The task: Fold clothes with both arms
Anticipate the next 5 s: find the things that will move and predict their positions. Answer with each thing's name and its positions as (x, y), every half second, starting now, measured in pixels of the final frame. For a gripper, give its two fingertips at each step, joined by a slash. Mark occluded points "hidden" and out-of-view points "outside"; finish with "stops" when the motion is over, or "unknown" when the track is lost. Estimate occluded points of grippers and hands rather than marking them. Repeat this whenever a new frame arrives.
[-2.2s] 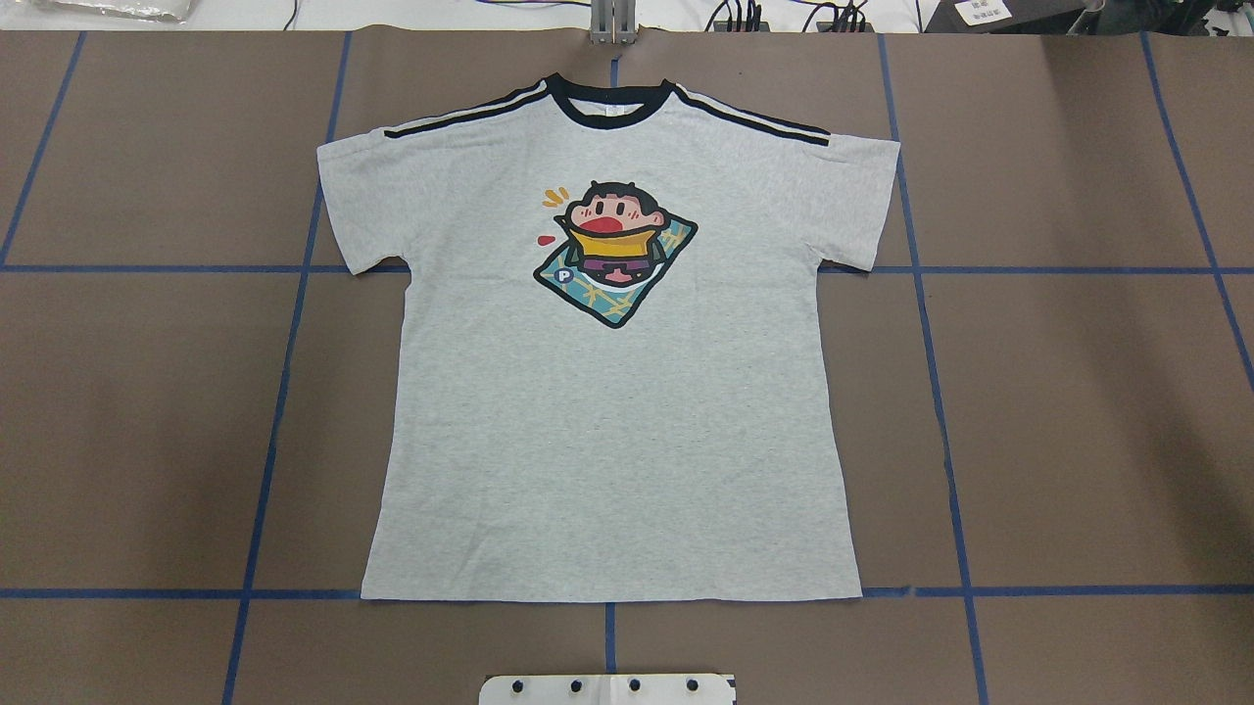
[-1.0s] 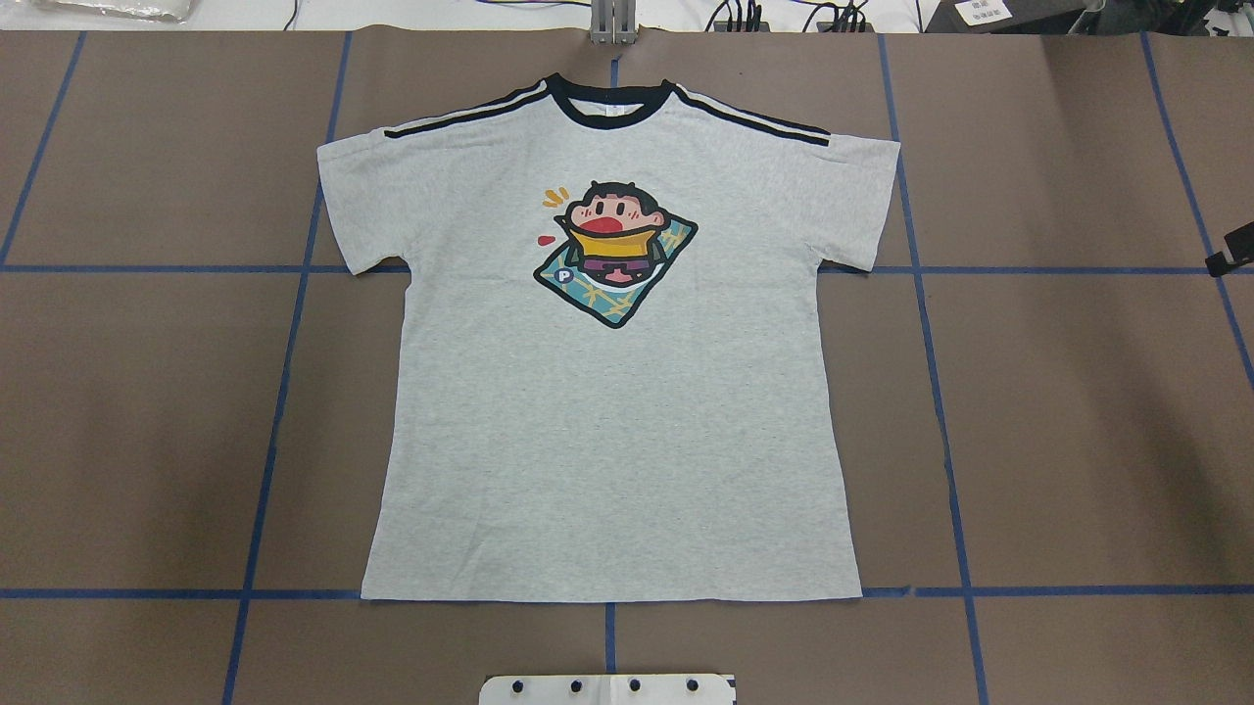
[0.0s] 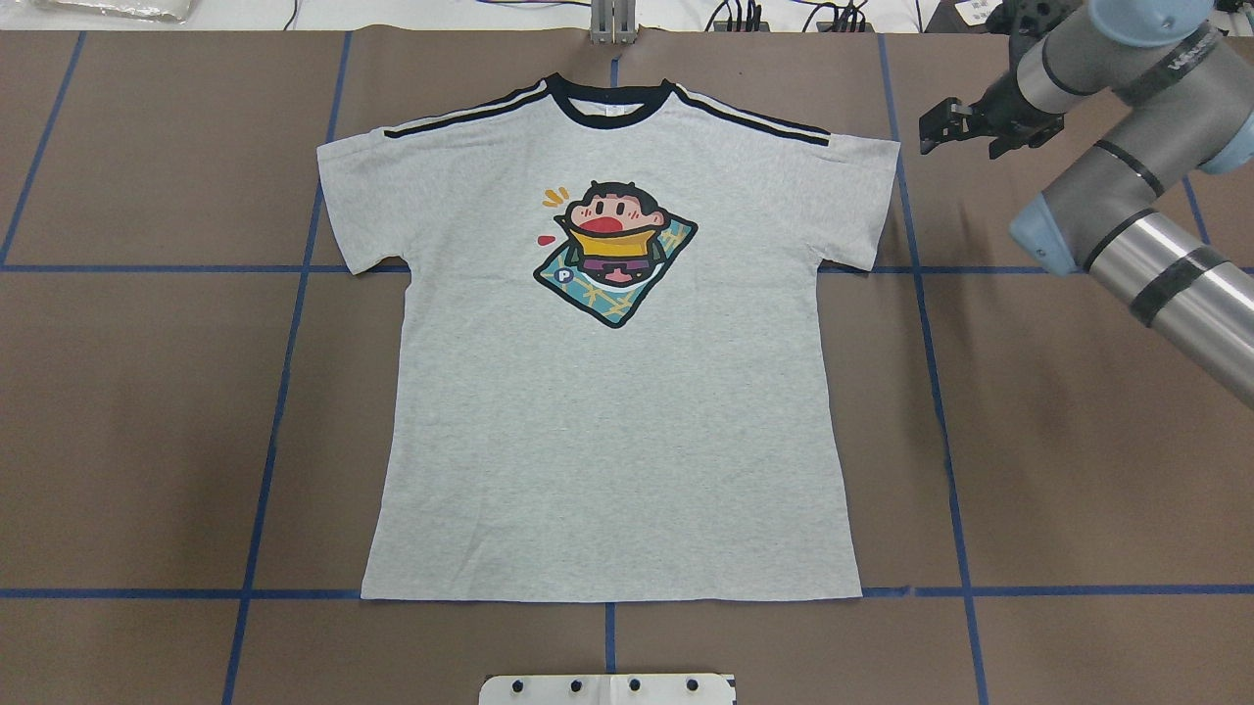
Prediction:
robot's right gripper: (925, 150)/(988, 154) (881, 126)/(944, 133) (869, 129)/(925, 141) (867, 134)/(909, 144) (876, 132)/(881, 134) (830, 133)/(830, 133) (747, 135)/(747, 135) (717, 130)/(717, 130) (727, 129)/(727, 129) (738, 125)/(738, 125) (750, 123)/(750, 124)

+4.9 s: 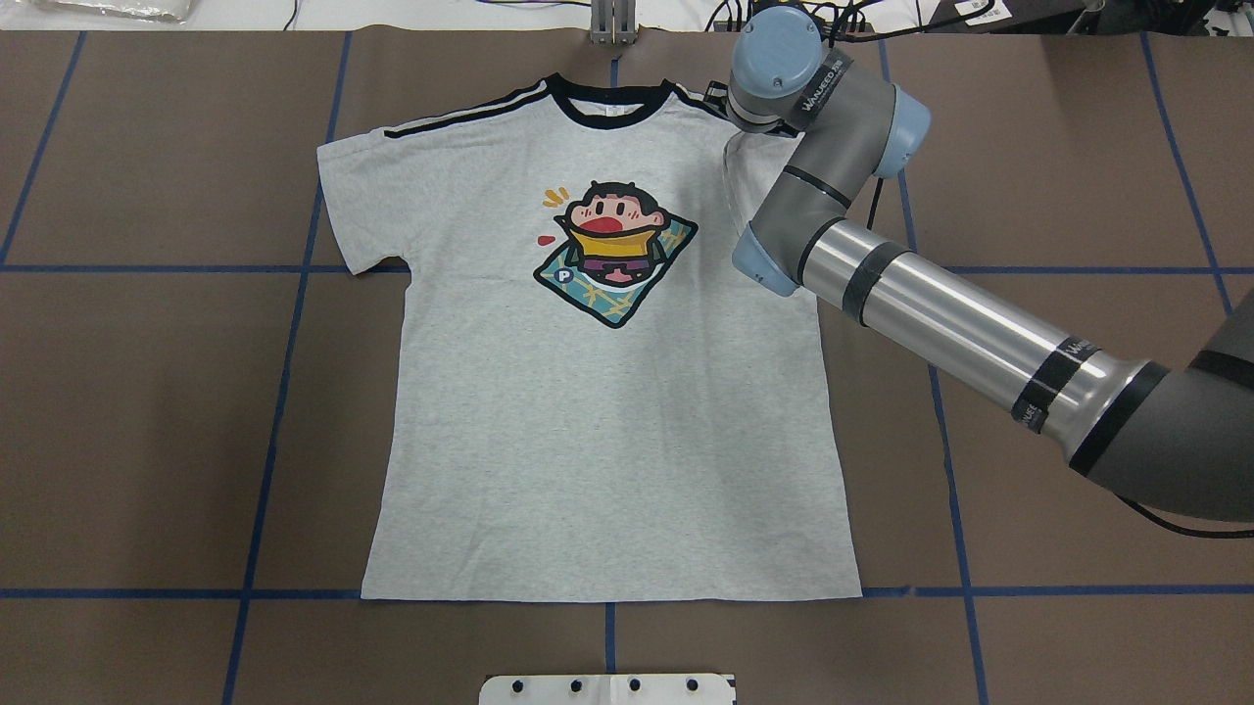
robot's left gripper: outside outside outside/(51, 176) (183, 228)/(251, 215) (259, 194)/(318, 187) (281, 154)/(332, 150) (307, 148)/(341, 146) (314, 152)/(343, 150) (330, 150)/(342, 150) (348, 140)/(348, 140) (370, 124)/(370, 124)
robot's right gripper: (748, 125)/(748, 125) (748, 93)/(777, 105) (787, 60)/(848, 90) (900, 88)/(963, 124) (992, 95)/(1056, 134) (1016, 115)/(1080, 151) stops

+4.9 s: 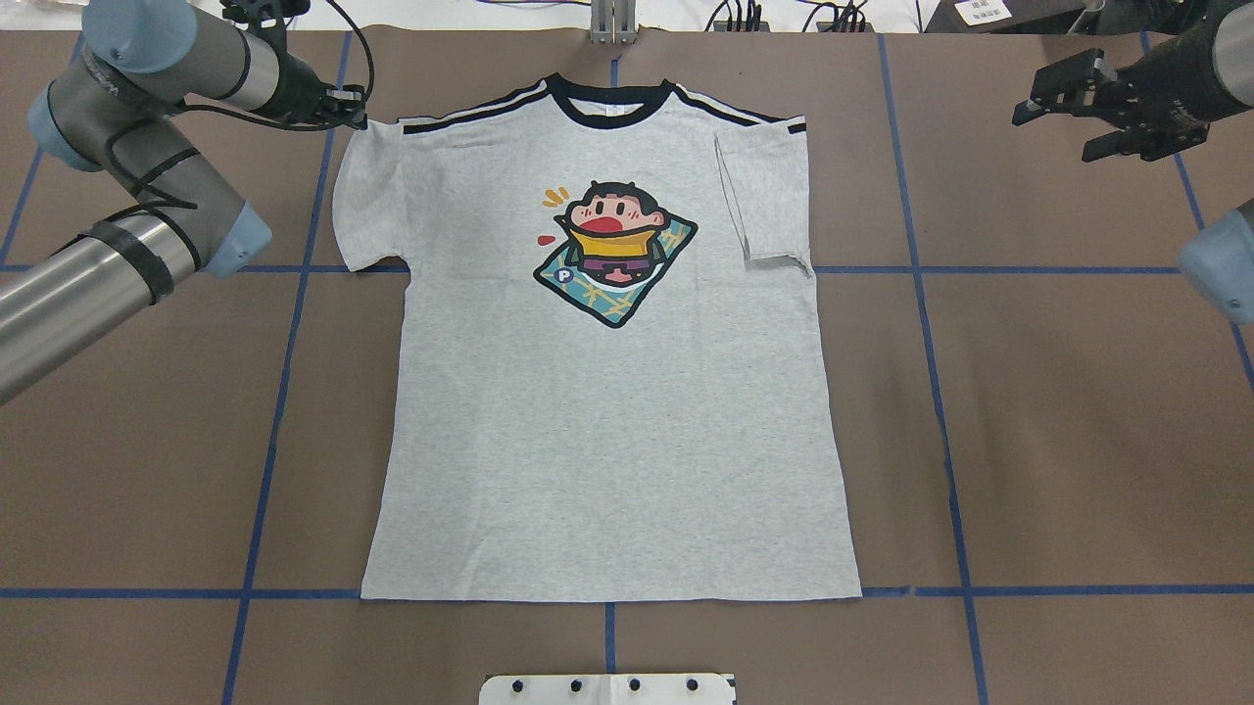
robot's left gripper: (365, 124)/(365, 124) (420, 136)/(421, 136) (488, 147)/(489, 147) (505, 130)/(505, 129) (506, 121)/(507, 121) (487, 136)/(527, 122) (467, 204)/(509, 191) (409, 279)/(457, 260) (358, 322)/(406, 302) stops
robot's right gripper: (1017, 118)/(1082, 152) (1016, 117)/(1081, 151) (1019, 122)/(1084, 155) (1021, 124)/(1085, 157) (1018, 125)/(1082, 159) (1011, 120)/(1076, 155) (1000, 178)/(1063, 222) (952, 289)/(1016, 336) (886, 403)/(949, 459) (857, 486)/(916, 546) (851, 516)/(906, 578)

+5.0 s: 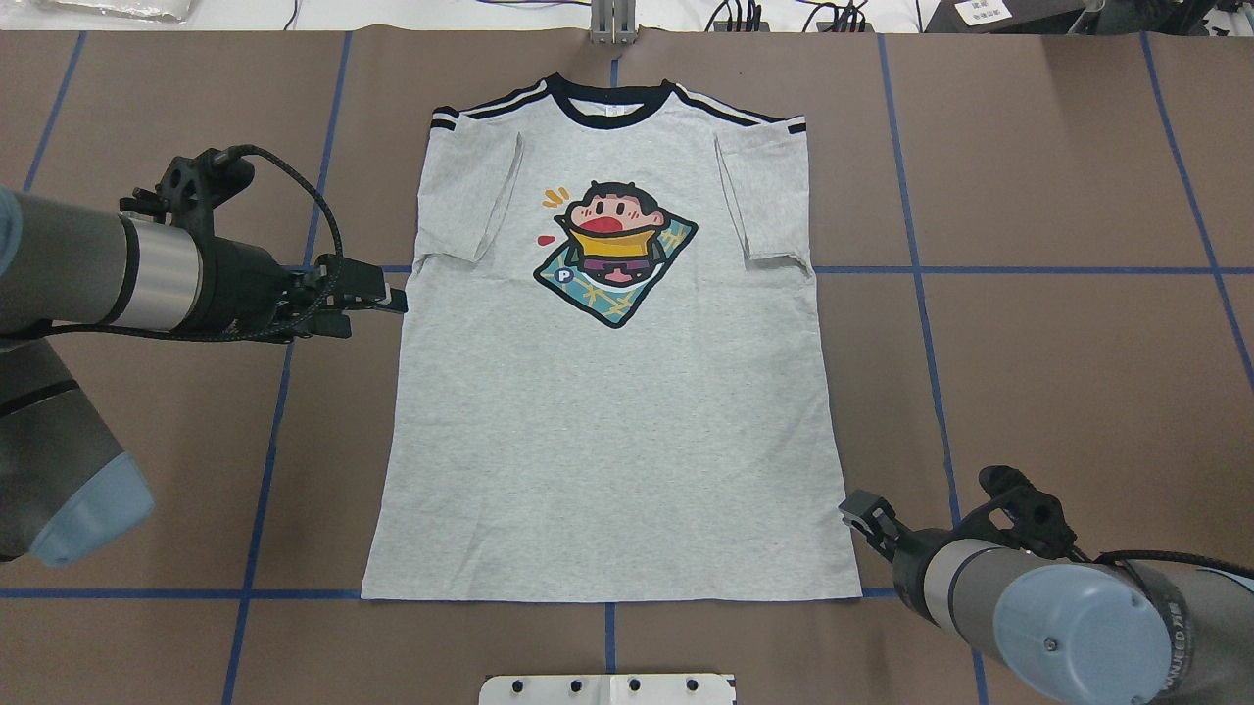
robot's left gripper: (353, 325)/(405, 303) (356, 324)/(408, 302) (355, 324)/(409, 301) (355, 323)/(410, 300) (355, 323)/(410, 300) (362, 326)/(417, 300) (403, 435)/(459, 403) (349, 518)/(415, 481) (353, 551)/(421, 513) (356, 559)/(415, 527) (358, 590)/(414, 562)
robot's right gripper: (850, 518)/(905, 579) (821, 533)/(873, 591) (816, 547)/(869, 604) (821, 556)/(871, 608) (837, 571)/(855, 590) (851, 583)/(853, 584) (846, 587)/(848, 589) (843, 590)/(844, 592) (831, 597)/(833, 598) (830, 592)/(832, 594) (839, 584)/(840, 585)

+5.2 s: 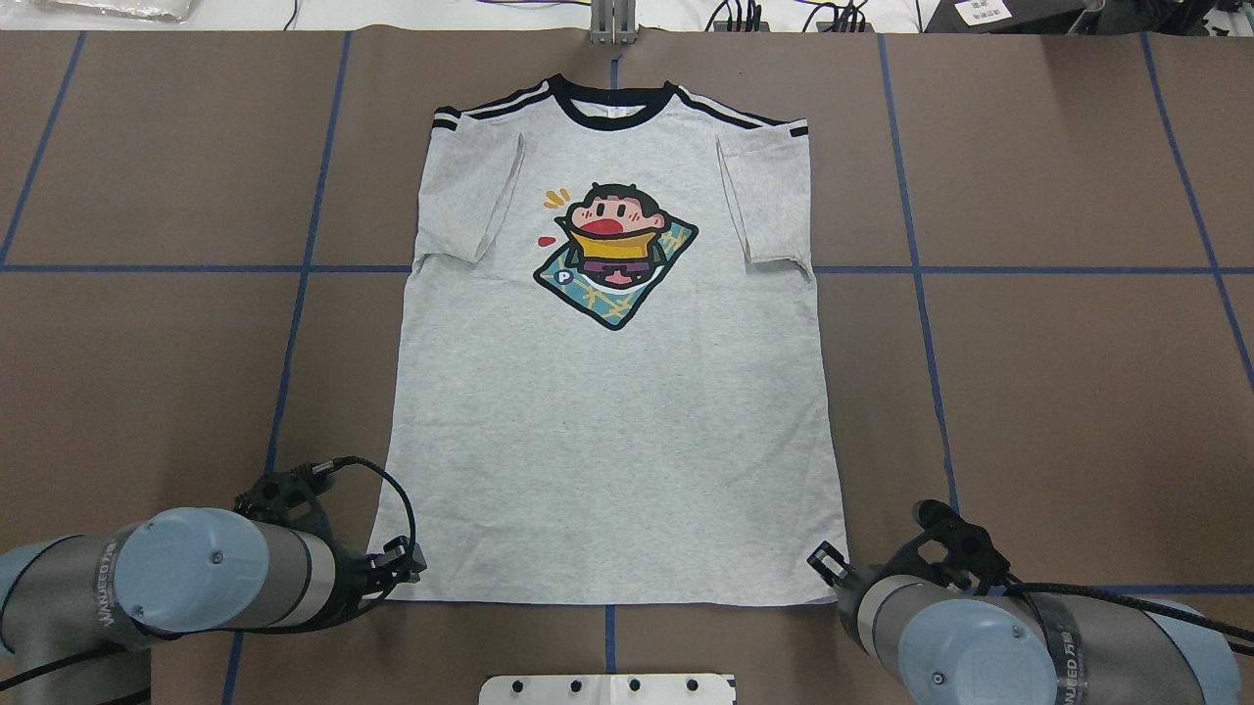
grey cartoon T-shirt: (611, 354) (611, 354) (611, 354) (611, 354) (614, 362) (621, 385) (624, 396) (623, 369) (621, 324) (619, 283) (614, 268)
robot's left gripper: (358, 601)/(414, 572) (353, 609)/(403, 582) (353, 605)/(389, 587) (373, 595)/(375, 594) (392, 609)/(394, 609) (405, 655)/(407, 654) (408, 649)/(409, 648) (401, 520)/(403, 520) (412, 346)/(413, 346) (397, 258)/(398, 258) (402, 204)/(403, 204)
robot's right gripper: (840, 583)/(842, 585) (841, 582)/(843, 584) (842, 578)/(843, 579) (842, 574)/(844, 576) (849, 581)/(850, 582) (866, 621)/(868, 623) (883, 629)/(885, 631) (876, 529)/(878, 530) (832, 382)/(834, 383) (834, 258)/(836, 259) (813, 202)/(815, 202)

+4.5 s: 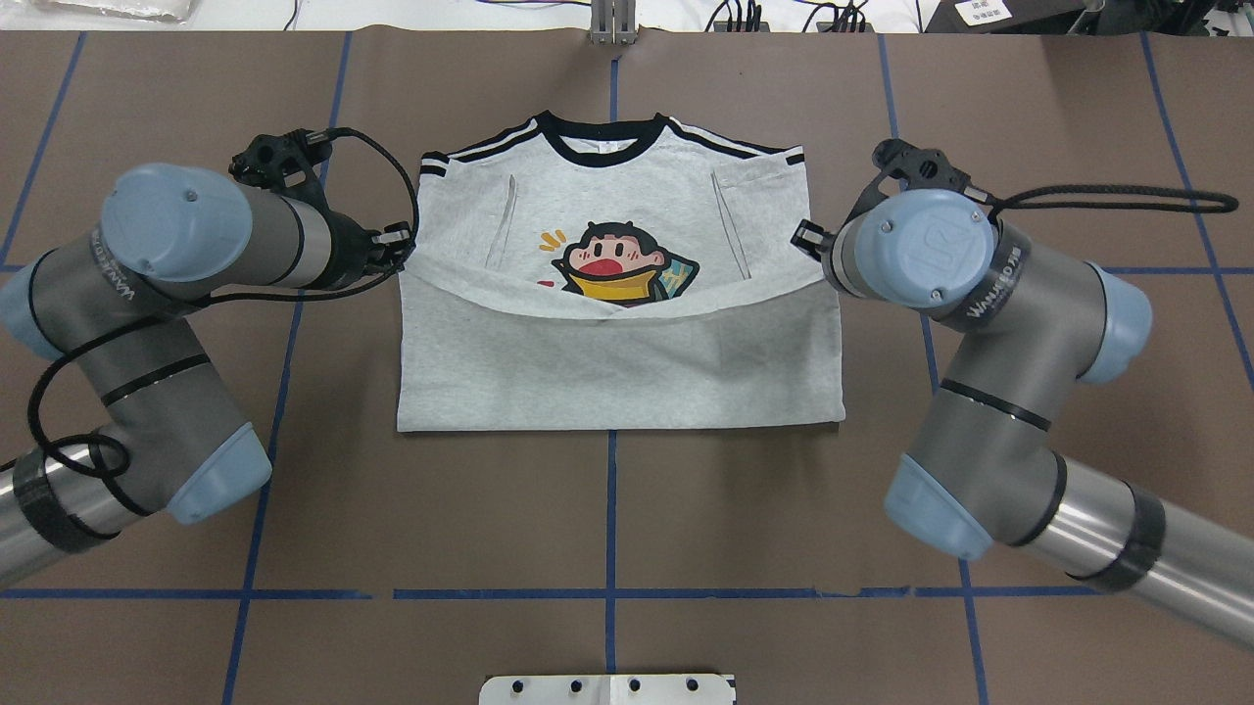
grey cartoon T-shirt: (619, 284) (614, 269) (609, 255) stops
robot's left gripper: (397, 264)/(398, 264) (402, 208)/(404, 208) (396, 173)/(397, 173) (395, 169)/(398, 168) (399, 168)/(408, 164) (382, 154)/(403, 146) stops
robot's right gripper: (834, 268)/(836, 269) (815, 205)/(817, 206) (815, 178)/(817, 179) (817, 176)/(819, 176) (816, 177)/(818, 178) (806, 162)/(823, 170) (793, 212)/(830, 234) (786, 269)/(837, 314) (787, 305)/(834, 349) (791, 319)/(836, 361) (810, 344)/(826, 358)

